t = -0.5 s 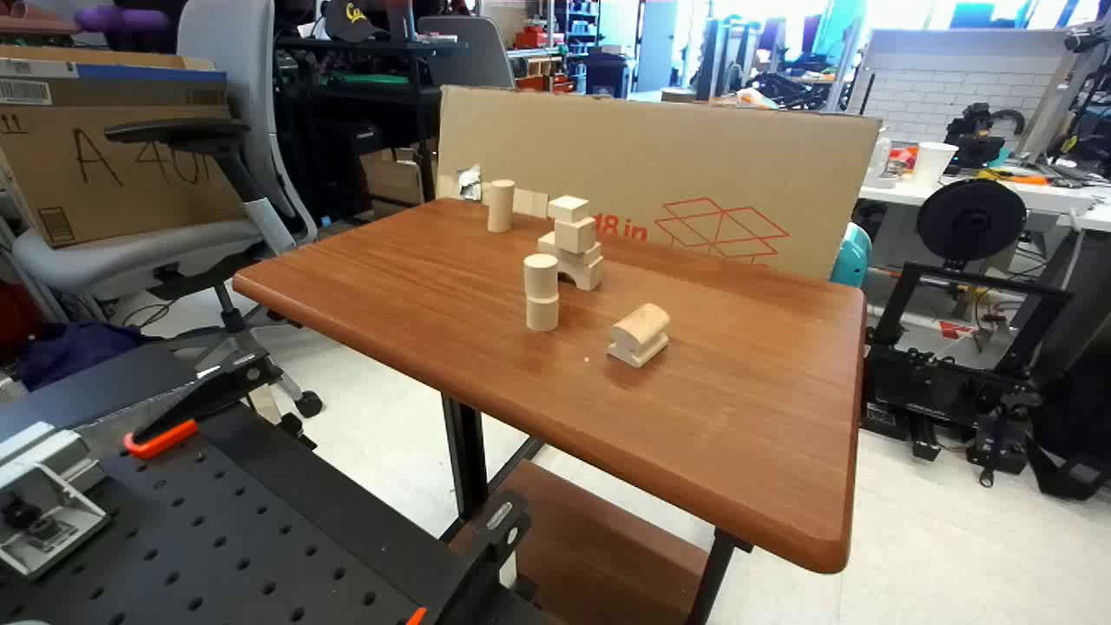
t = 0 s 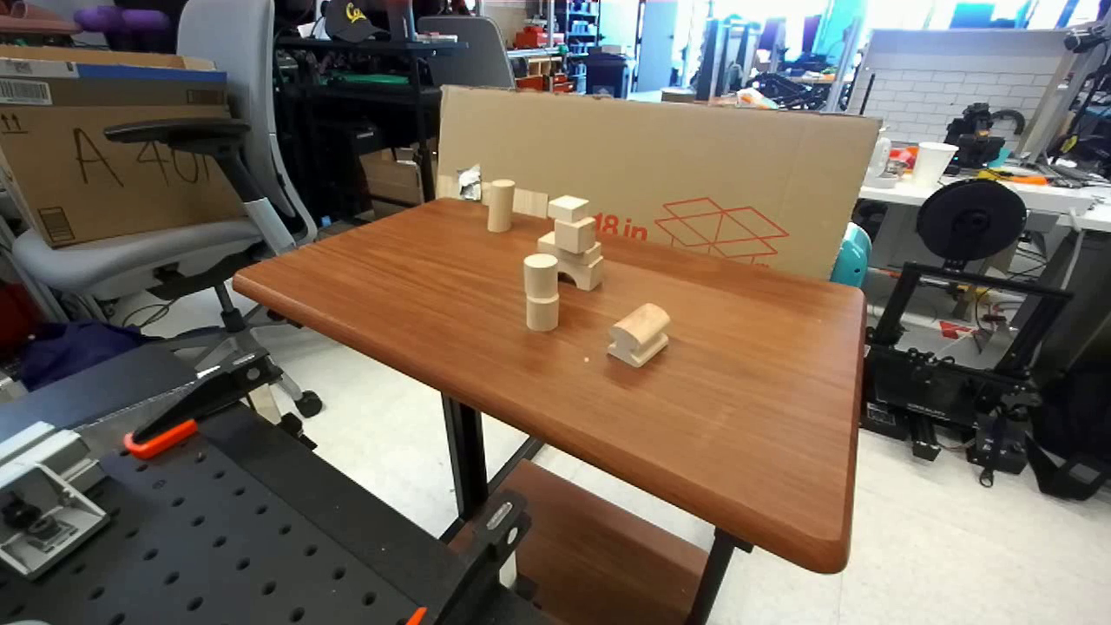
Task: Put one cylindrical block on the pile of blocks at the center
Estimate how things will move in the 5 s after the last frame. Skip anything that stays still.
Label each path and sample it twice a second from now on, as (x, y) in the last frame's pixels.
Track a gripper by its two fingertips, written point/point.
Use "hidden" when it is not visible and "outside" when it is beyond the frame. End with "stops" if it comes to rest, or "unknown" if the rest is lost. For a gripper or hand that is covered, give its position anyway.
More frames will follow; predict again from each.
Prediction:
short wooden cylinder block: (540, 276) (540, 276) (540, 276) (540, 276) (540, 276) (540, 276) (540, 276) (540, 276) (539, 233) (537, 178) (541, 134)
gripper: outside outside outside (606, 79)/(475, 66) (575, 196)/(465, 173) (575, 231)/(476, 206) (574, 263)/(483, 238) (579, 291)/(500, 268) (553, 293)/(522, 286) (552, 255)/(521, 250) (556, 133)/(523, 129)

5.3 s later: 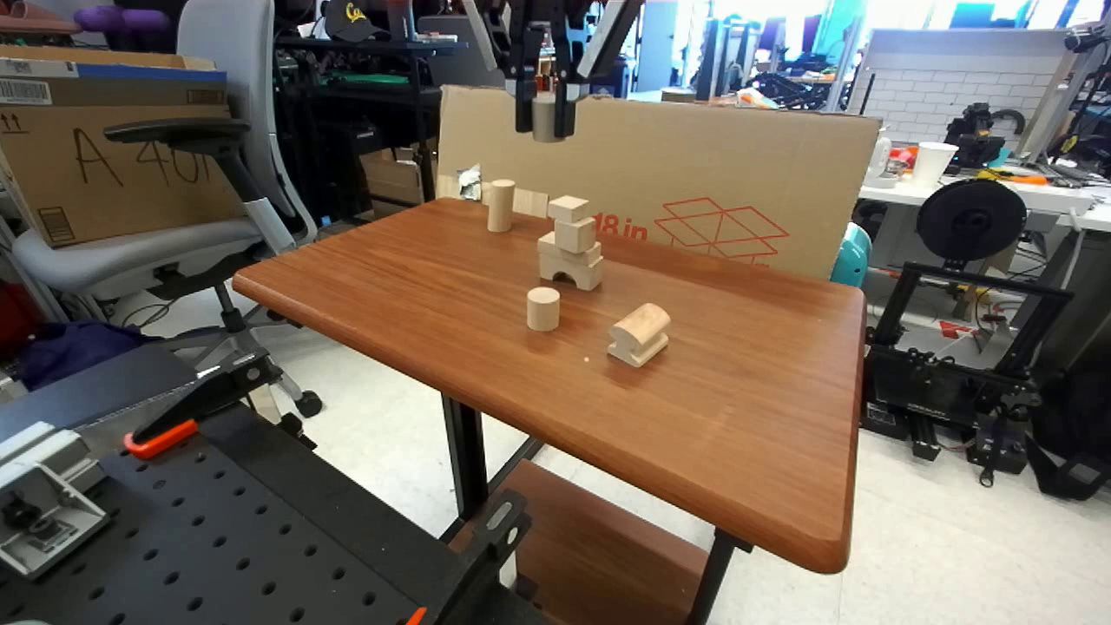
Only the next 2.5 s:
short wooden cylinder block: (547, 118) (558, 139) (560, 155) (562, 170) (565, 178) (568, 184)
gripper: (563, 137)/(530, 133) (573, 157)/(542, 152) (576, 168)/(547, 163) (574, 187)/(546, 182) (577, 194)/(549, 189) (590, 198)/(542, 189)

